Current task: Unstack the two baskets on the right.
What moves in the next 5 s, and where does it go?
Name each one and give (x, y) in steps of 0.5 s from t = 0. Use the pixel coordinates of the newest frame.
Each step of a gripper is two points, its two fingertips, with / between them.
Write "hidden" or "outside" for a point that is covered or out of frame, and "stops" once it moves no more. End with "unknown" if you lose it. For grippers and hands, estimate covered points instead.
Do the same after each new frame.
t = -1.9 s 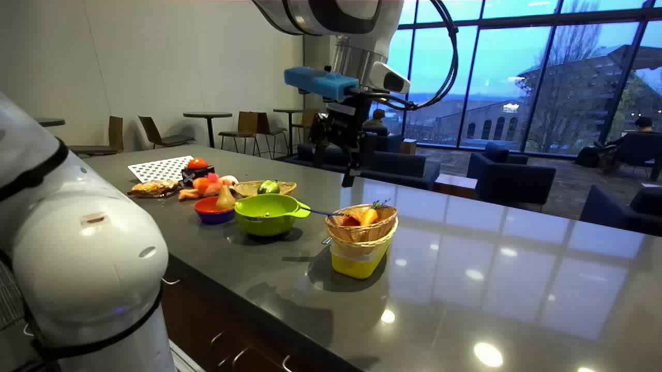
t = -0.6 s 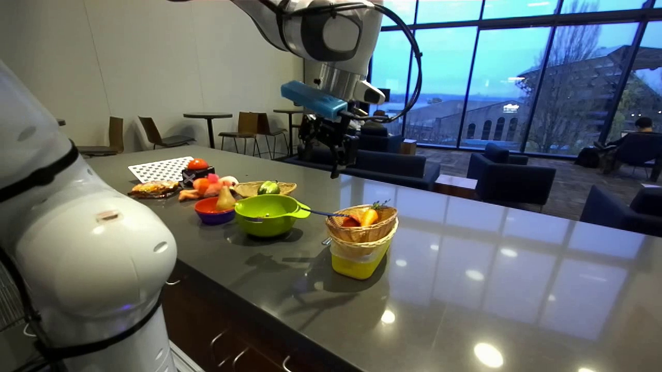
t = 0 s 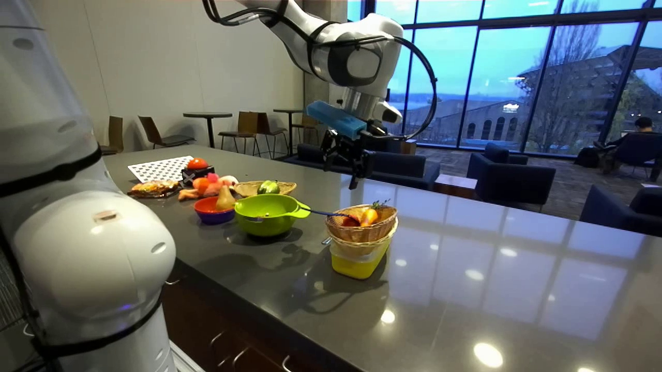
brown wicker basket: (361, 224) (361, 224) (361, 224) (361, 224) (361, 224) (359, 224) (356, 221) (357, 219) (357, 216) (359, 208) (361, 200)
cream wicker basket: (361, 237) (361, 237) (361, 237) (361, 237) (361, 237) (359, 237) (357, 233) (358, 231) (358, 229) (357, 226) (356, 224)
yellow plastic container: (360, 256) (360, 256) (360, 256) (360, 256) (360, 256) (359, 255) (357, 252) (358, 250) (358, 249) (356, 246) (355, 244)
toy carrot: (369, 217) (369, 217) (369, 217) (369, 217) (369, 217) (368, 218) (362, 215) (365, 212) (365, 210) (366, 201) (369, 192)
red toy fruit: (351, 222) (351, 222) (351, 222) (351, 222) (351, 222) (350, 222) (346, 219) (349, 216) (349, 213) (350, 204) (353, 196)
blue-handled utensil: (329, 214) (329, 214) (329, 214) (329, 214) (329, 214) (328, 214) (326, 210) (329, 206) (330, 205) (331, 196) (333, 187)
gripper: (352, 189)/(328, 173) (372, 189)/(349, 174) (385, 199)/(362, 185) (387, 215)/(364, 200) (388, 224)/(365, 209) (386, 229)/(366, 215) (380, 227)/(373, 222) (377, 223)/(375, 222) (377, 220)/(375, 219) (373, 214)/(370, 213) (381, 203)/(379, 201)

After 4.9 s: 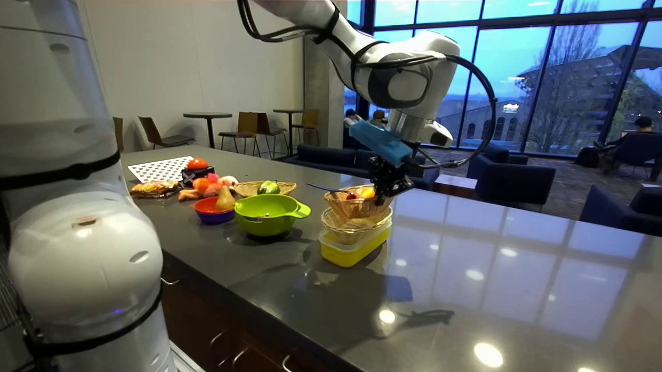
brown wicker basket: (360, 203) (364, 194) (373, 190) (387, 193) (406, 200) (426, 208) (443, 215) (461, 223) (473, 231) (482, 240) (486, 245)
toy carrot: (367, 194) (374, 187) (383, 183) (396, 188) (412, 197) (430, 206) (445, 215) (461, 223) (472, 232) (480, 240) (484, 245)
red toy fruit: (352, 198) (357, 189) (366, 184) (379, 188) (397, 194) (416, 202) (433, 210) (450, 218) (464, 226) (474, 235) (478, 240)
blue-handled utensil: (332, 190) (337, 179) (344, 171) (357, 172) (377, 177) (397, 184) (416, 191) (434, 198) (448, 206) (457, 215) (461, 220)
gripper: (379, 205)/(376, 204) (385, 199)/(383, 197) (397, 198)/(395, 195) (405, 204)/(403, 201) (421, 214)/(419, 211) (444, 225)/(443, 222) (454, 225)/(453, 222) (461, 235)/(460, 233) (478, 245)/(477, 242) (481, 252)/(481, 250) (479, 259)/(479, 257)

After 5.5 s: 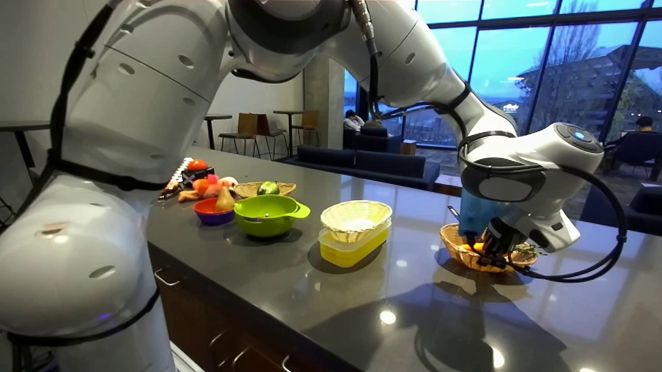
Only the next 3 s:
gripper: (481, 263)/(481, 260) (481, 267)/(482, 256) (484, 271)/(484, 244) (466, 240)/(463, 212) (414, 194)/(409, 168) (370, 177)/(361, 159) (340, 175)/(327, 163)

